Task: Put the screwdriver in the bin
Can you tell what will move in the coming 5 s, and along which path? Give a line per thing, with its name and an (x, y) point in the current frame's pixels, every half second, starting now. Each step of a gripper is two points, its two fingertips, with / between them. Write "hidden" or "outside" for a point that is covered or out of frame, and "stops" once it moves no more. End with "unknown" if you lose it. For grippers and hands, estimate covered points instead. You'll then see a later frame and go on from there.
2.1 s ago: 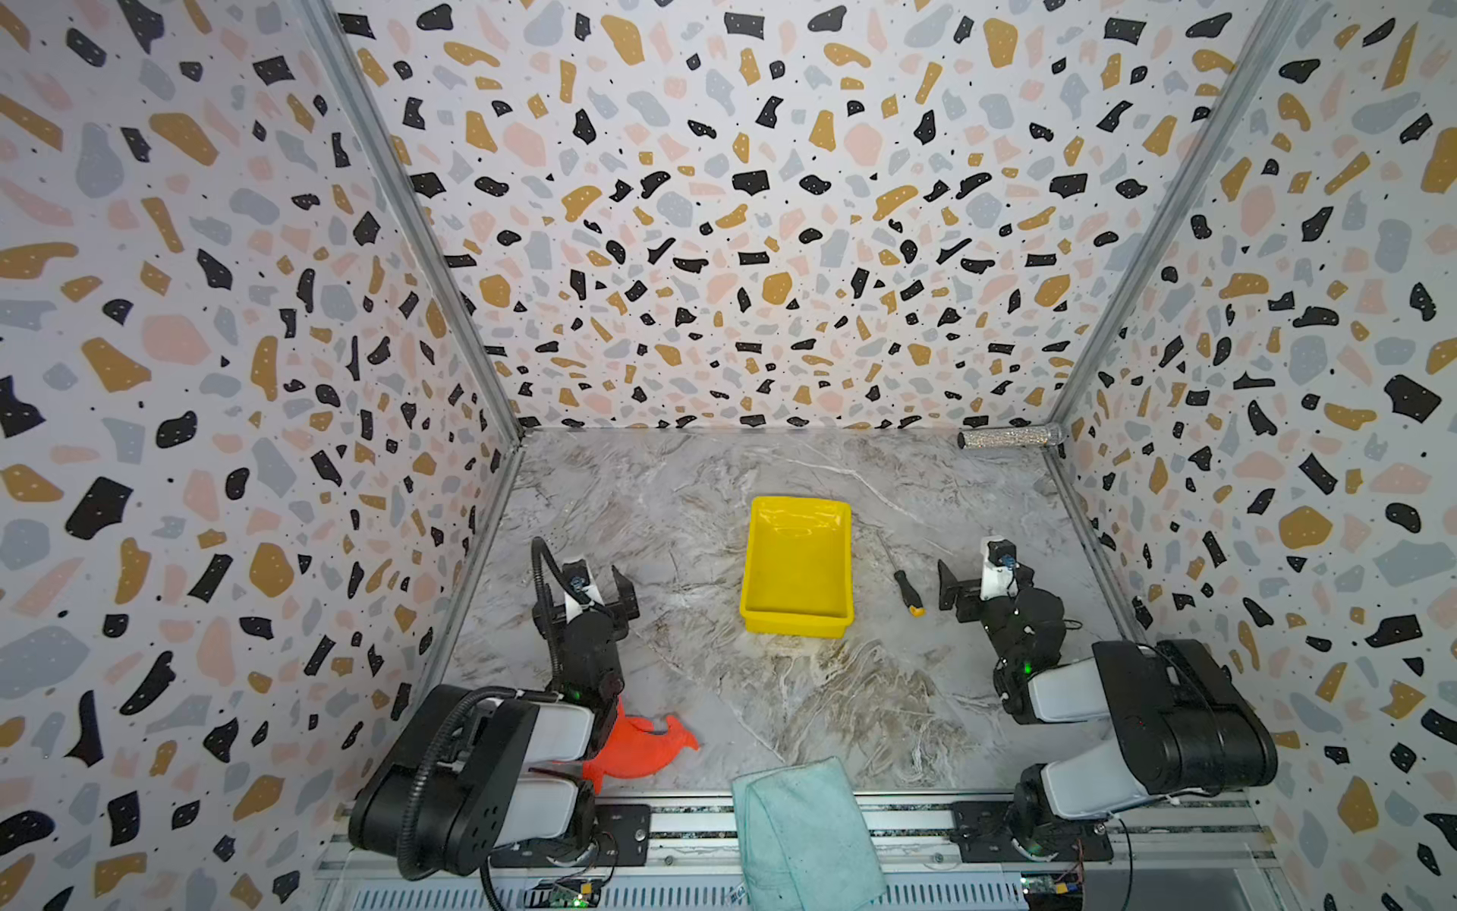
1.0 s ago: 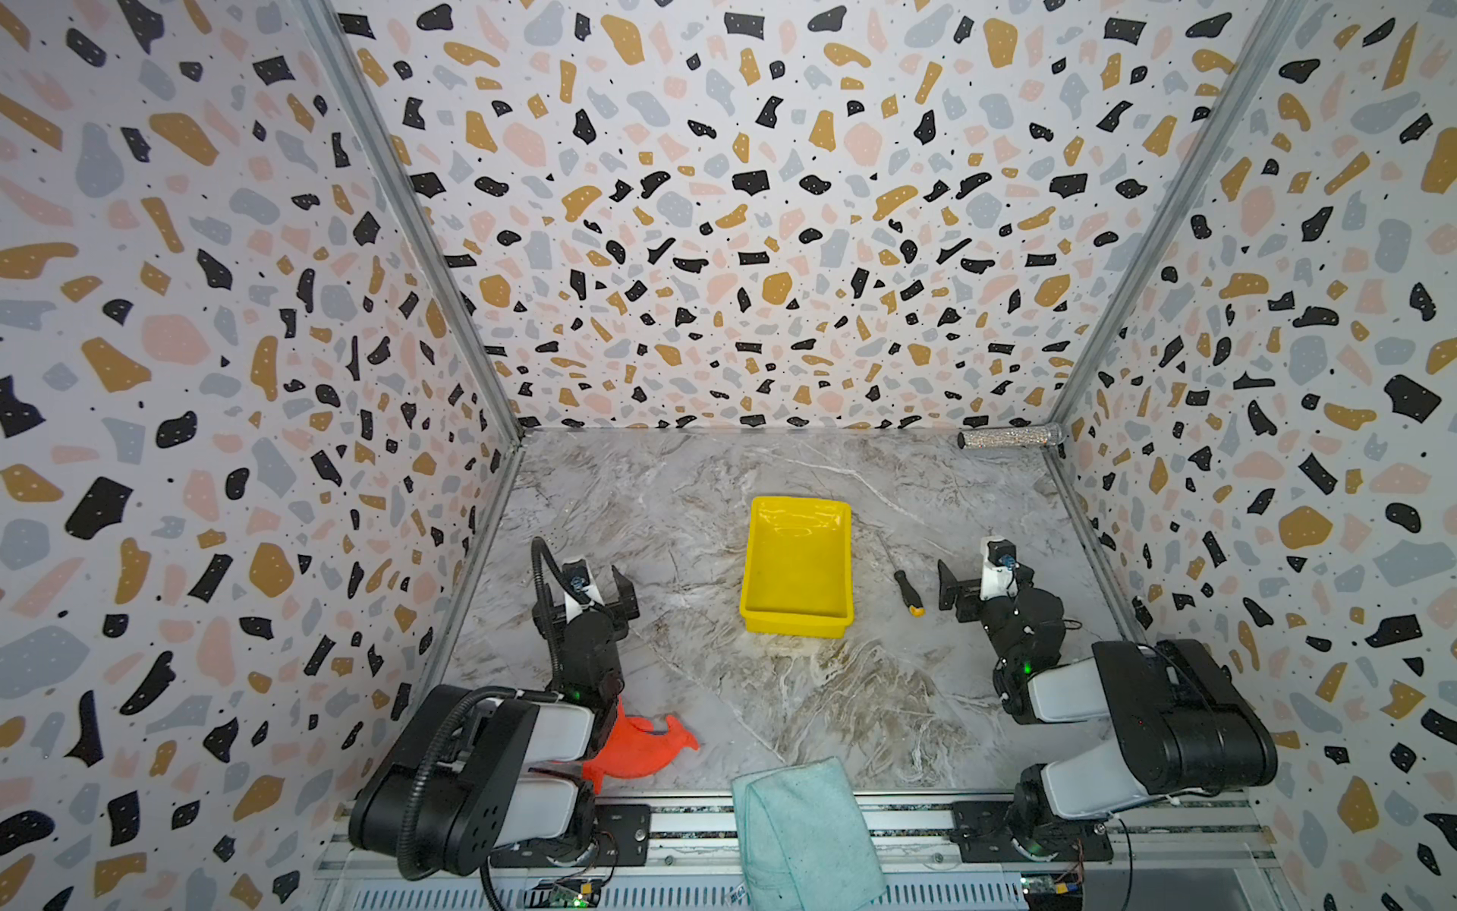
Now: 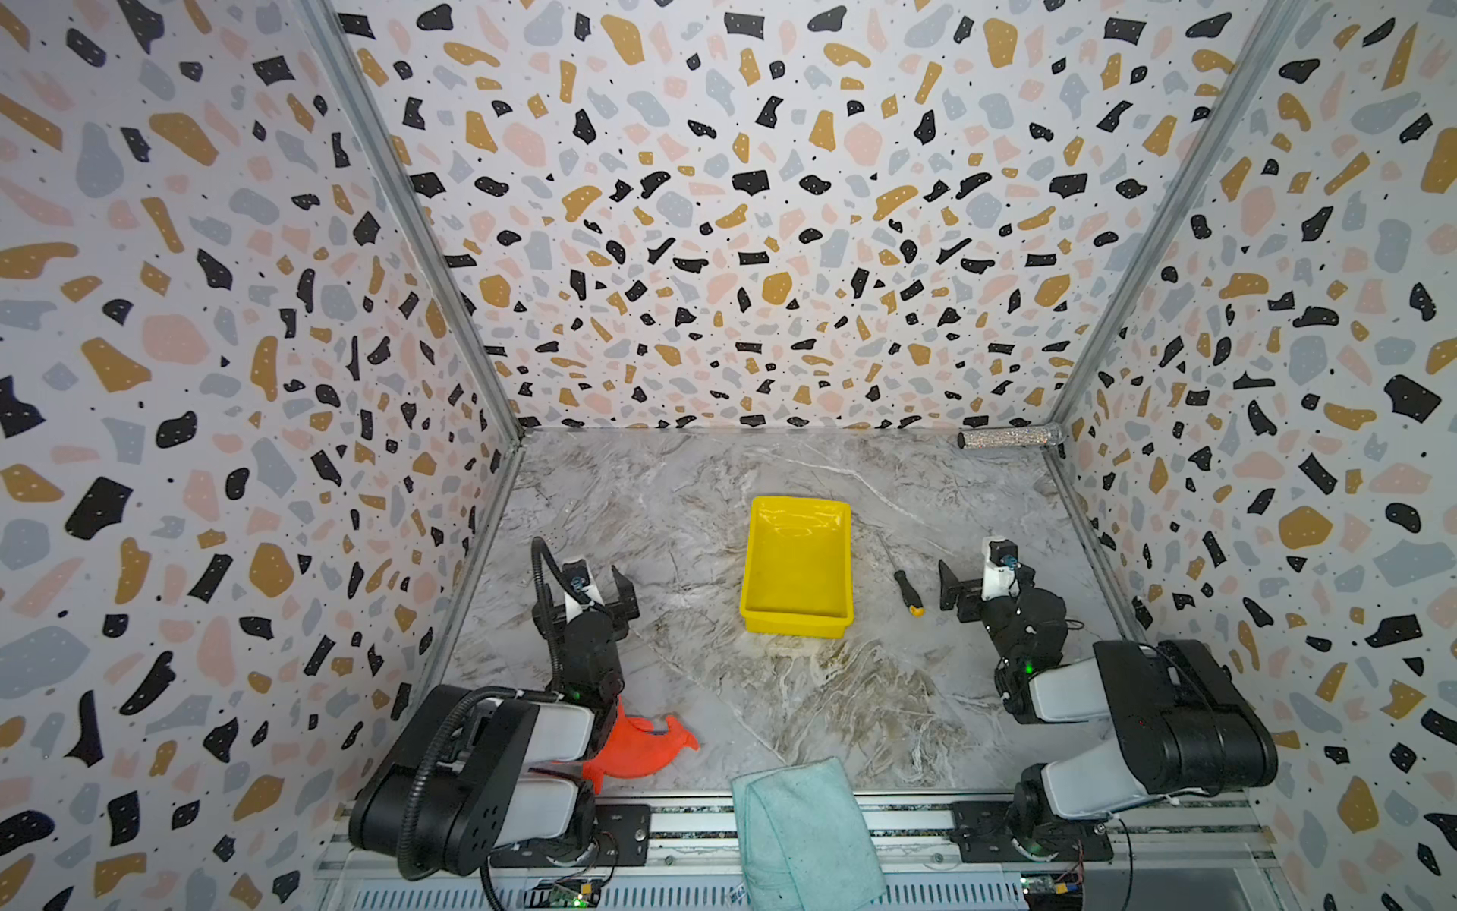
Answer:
left gripper: (542, 581)/(615, 565) (546, 578)/(617, 563) (560, 537)/(640, 524) (557, 587)/(634, 569) (549, 633)/(626, 612) (539, 658)/(618, 637) stops
right gripper: (940, 560)/(1015, 553) (945, 563)/(1020, 558) (965, 496)/(1049, 494) (958, 569)/(1032, 575) (931, 599)/(987, 605) (896, 581)/(931, 579) (894, 588)/(926, 586) stops

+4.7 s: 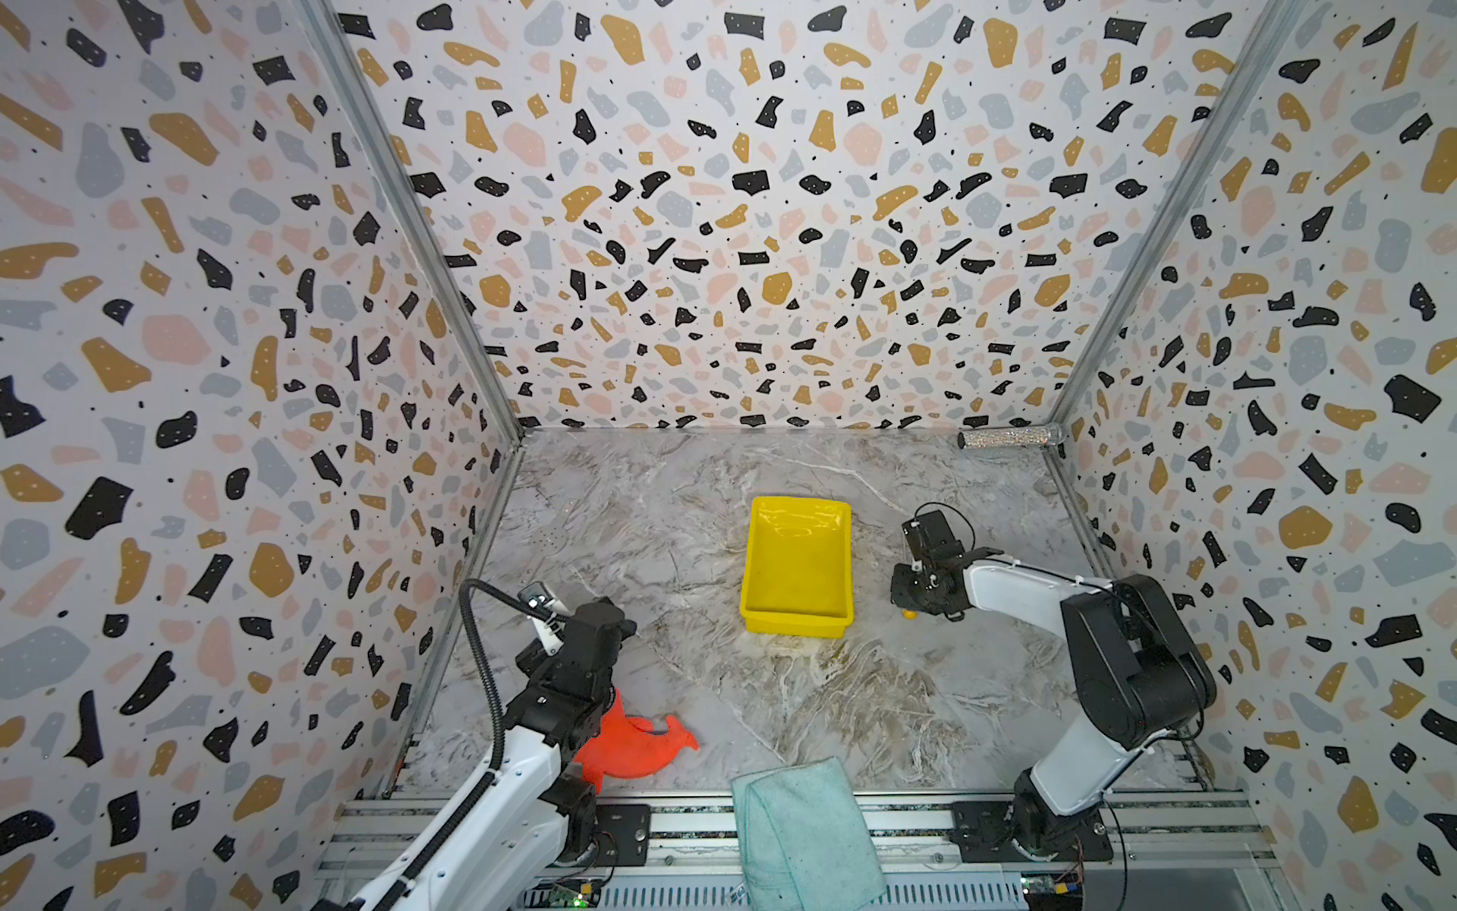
black and yellow screwdriver: (902, 583) (910, 573) (850, 550) (795, 556) (781, 564) stops
right gripper: (897, 594)/(911, 592) (903, 585)/(917, 582) (845, 564)/(858, 561) (790, 571)/(804, 566) (776, 578)/(790, 573) (776, 585)/(796, 576) (799, 565)/(828, 553) (880, 592)/(916, 585) (864, 543)/(928, 543) (931, 513)/(1007, 511) (944, 534)/(1015, 534)

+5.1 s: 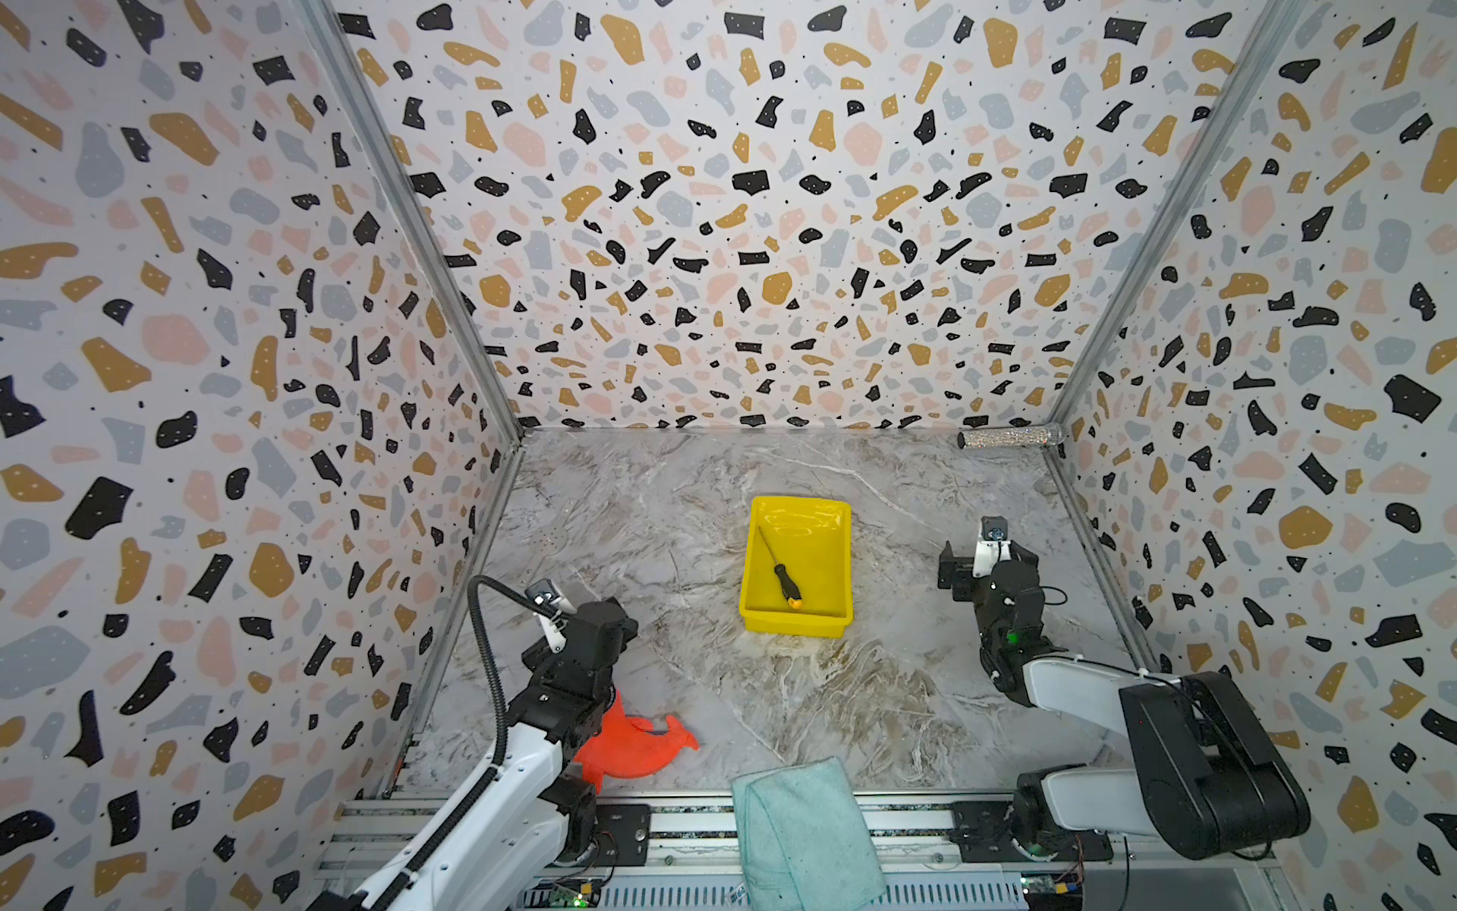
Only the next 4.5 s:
left gripper: (544, 654)/(622, 633) (544, 654)/(622, 633) (545, 653)/(622, 632) (547, 646)/(623, 625) (549, 566)/(619, 541) (553, 569)/(621, 552) (549, 576)/(619, 560) stops

